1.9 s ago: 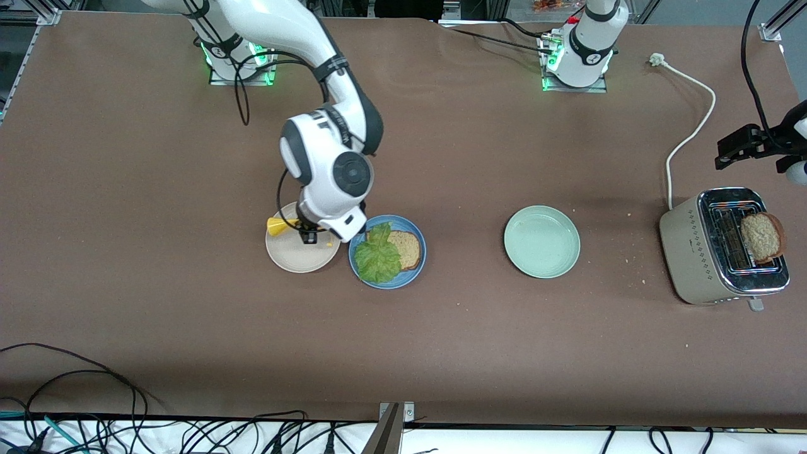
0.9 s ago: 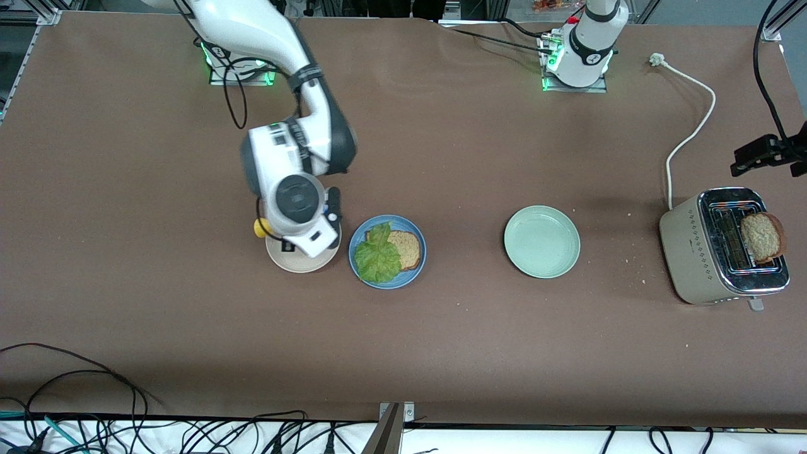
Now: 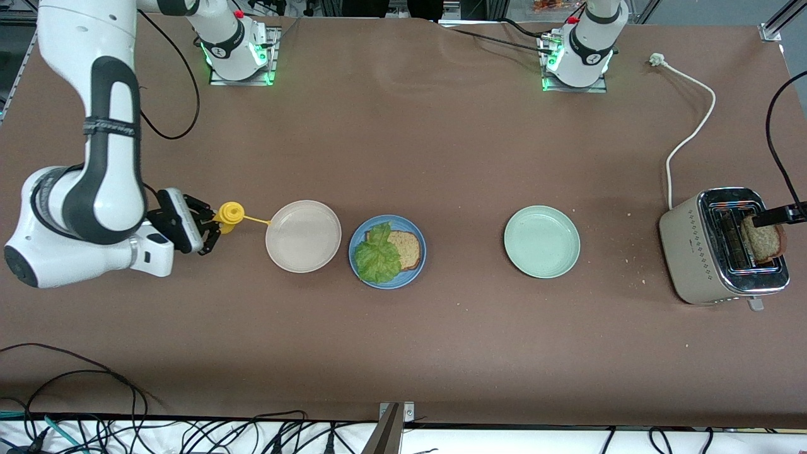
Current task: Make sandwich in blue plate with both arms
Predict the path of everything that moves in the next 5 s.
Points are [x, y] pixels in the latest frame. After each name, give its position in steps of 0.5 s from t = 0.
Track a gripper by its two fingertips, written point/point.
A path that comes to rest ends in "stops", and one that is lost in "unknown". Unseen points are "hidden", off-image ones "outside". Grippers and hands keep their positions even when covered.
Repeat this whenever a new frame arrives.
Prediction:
slice of bread: [762, 237] [762, 237] [762, 237] [762, 237] [762, 237] [763, 237] [771, 237] [781, 233] [774, 231] [719, 226] [634, 219]
robot's left gripper: [756, 221]/[802, 215] [772, 230]/outside [764, 234]/[803, 230] [772, 233]/[789, 232] [776, 233]/[785, 232] [779, 232]/[782, 232] [798, 235]/[801, 235] outside outside [765, 210]/[769, 210] [653, 209]/[655, 210]
robot's right gripper: [229, 217]/[228, 215] [223, 218]/[223, 216] [225, 221]/[225, 219] [236, 222]/[235, 220] [231, 237]/[221, 215] [203, 248]/[194, 215] [178, 246]/[173, 208] [152, 221]/[154, 182] [131, 183]/[145, 150] [95, 164]/[120, 134] [96, 146]/[133, 126]

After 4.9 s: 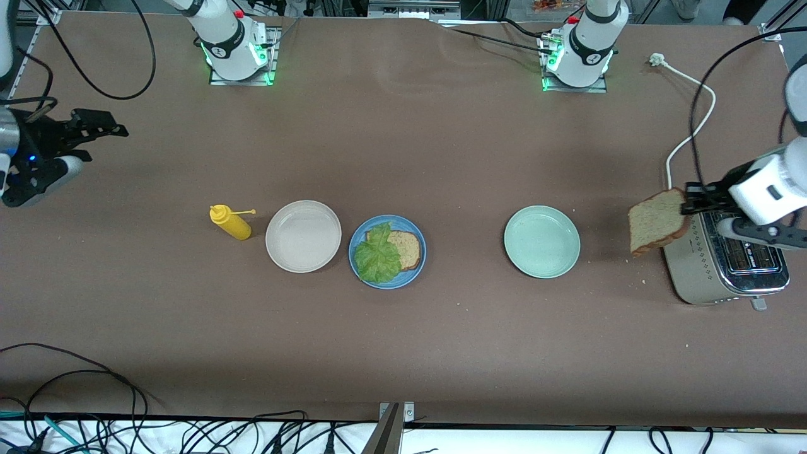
slice of bread: [659, 221] [571, 214] [483, 208] [414, 212] [379, 229] [376, 240] [378, 249] stops
robot's left gripper: [686, 209]/[689, 210] [589, 210]/[591, 210] [501, 200]/[503, 200] [428, 201]/[430, 201] [392, 221]/[394, 220] [392, 236]/[393, 236] [395, 245]/[401, 243] [405, 261]/[429, 256] [450, 278]/[473, 270] [523, 267]/[548, 263] [601, 216]/[638, 219]
robot's right gripper: [91, 156]/[123, 132] [107, 157]/[150, 145] [82, 165]/[127, 160] [72, 154]/[119, 161] [53, 152]/[100, 160] [54, 152]/[101, 160] [32, 146]/[81, 154] [30, 142]/[80, 151] [37, 136]/[86, 144] [42, 132]/[92, 139] [44, 128]/[94, 134]

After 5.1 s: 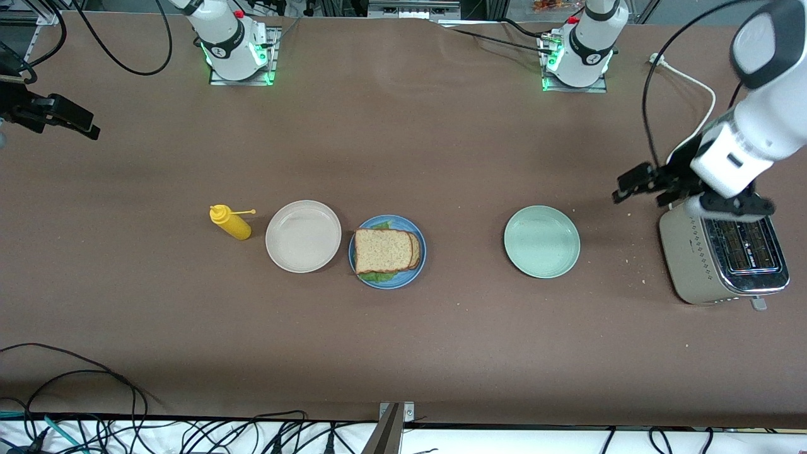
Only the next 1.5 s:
robot's left gripper: [617, 196]/[658, 200] [681, 136]/[734, 136] [694, 123]/[748, 119] [693, 132]/[748, 126]

